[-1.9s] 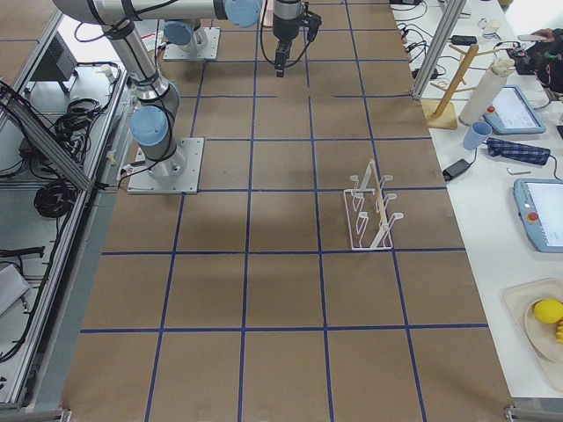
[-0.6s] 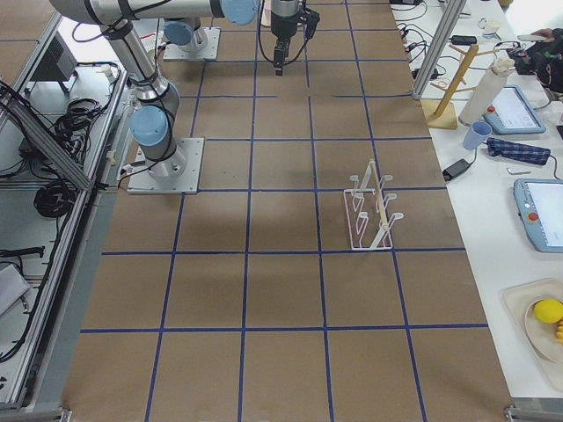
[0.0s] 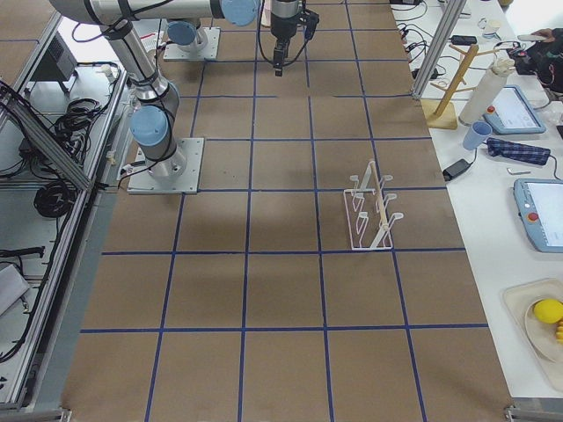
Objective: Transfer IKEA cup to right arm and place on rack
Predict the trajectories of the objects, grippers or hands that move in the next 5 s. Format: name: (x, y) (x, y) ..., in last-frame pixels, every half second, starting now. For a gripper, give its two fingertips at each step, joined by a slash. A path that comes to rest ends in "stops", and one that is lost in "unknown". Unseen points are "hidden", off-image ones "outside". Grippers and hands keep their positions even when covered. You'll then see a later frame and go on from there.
robot's left gripper: outside outside outside outside outside/(287, 3) (297, 4)/(286, 9) (297, 7)/(288, 12) (294, 10)/(291, 12) (293, 11)/(292, 11) outside/(296, 0) outside
robot's right gripper: (284, 59)/(279, 76) (284, 59)/(279, 76) (284, 59)/(280, 76) (284, 58)/(280, 76) (283, 59)/(280, 76) (284, 46)/(280, 66) (286, 23)/(281, 48) outside/(286, 24) outside/(294, 9) stops

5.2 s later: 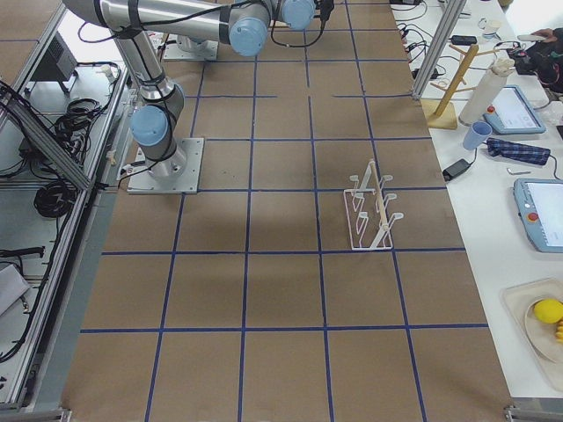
robot's right gripper: outside/(298, 5) outside/(300, 1) outside outside/(301, 0) outside outside outside outside outside outside outside

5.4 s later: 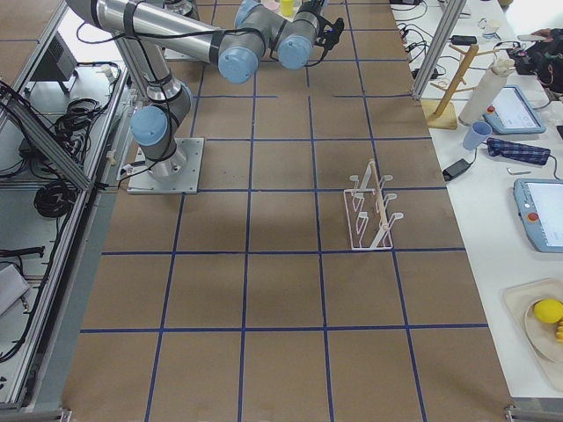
light blue cup: hidden hidden (301, 80) (310, 112) (323, 135) (338, 154) (351, 170) (352, 173) (353, 177) (350, 182) (350, 185)
robot's right gripper: outside/(316, 7) (315, 25)/(306, 45) (307, 68)/(303, 86) (312, 101)/(314, 117) (330, 127)/(335, 141) (343, 148)/(348, 163) (353, 157)/(358, 172) (355, 159)/(360, 175) (354, 165)/(358, 180) (353, 170)/(357, 186) (352, 174)/(356, 189)

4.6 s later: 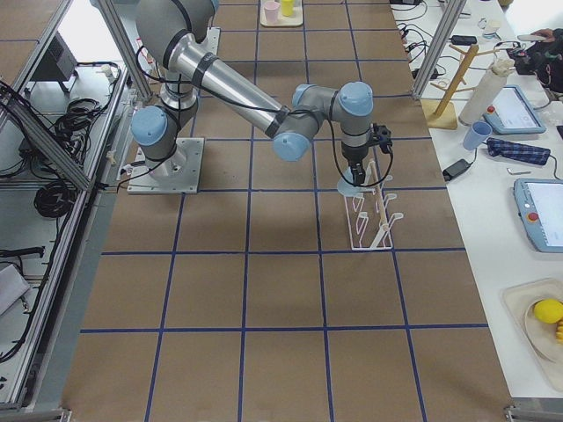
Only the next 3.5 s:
robot's right gripper: (353, 171)/(357, 186) (352, 174)/(356, 189) (354, 171)/(361, 192) (348, 155)/(355, 176) (320, 116)/(321, 139) (302, 77)/(302, 97) (291, 60)/(291, 78) (288, 61)/(288, 79)

